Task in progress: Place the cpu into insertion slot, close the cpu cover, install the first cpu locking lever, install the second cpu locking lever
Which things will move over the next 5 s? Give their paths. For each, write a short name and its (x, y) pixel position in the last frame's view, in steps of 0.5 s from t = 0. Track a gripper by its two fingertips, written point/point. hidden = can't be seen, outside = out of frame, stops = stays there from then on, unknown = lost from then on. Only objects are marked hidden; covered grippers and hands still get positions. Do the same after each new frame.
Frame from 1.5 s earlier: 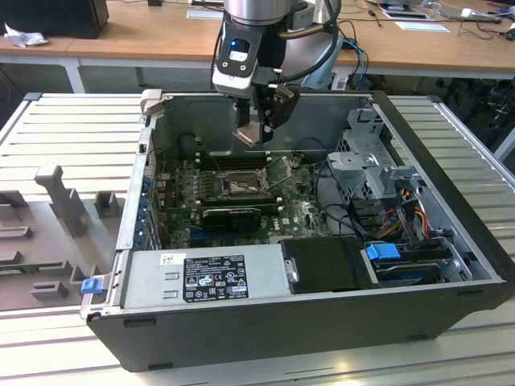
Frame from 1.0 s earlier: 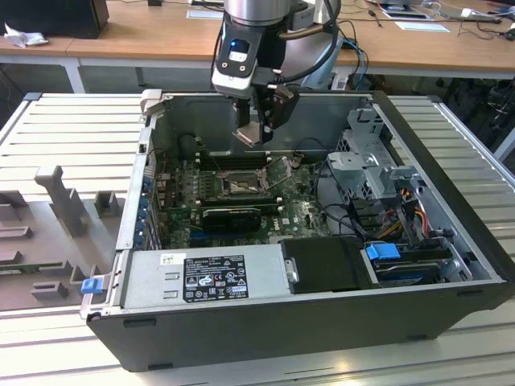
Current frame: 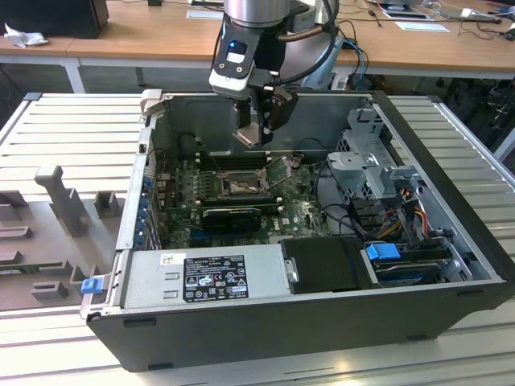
square silver CPU: (249, 134) (249, 135) (249, 135) (250, 136) (250, 137) (250, 139) (250, 140) (251, 145) (252, 150) (253, 154) (254, 159)
gripper: (263, 143)/(246, 129) (263, 144)/(246, 129) (263, 144)/(247, 130) (263, 145)/(247, 130) (263, 146)/(247, 131) (262, 147)/(249, 131) (261, 150)/(250, 133) (260, 155)/(250, 139) (258, 161)/(252, 144) (257, 167)/(254, 149) (255, 171)/(255, 153)

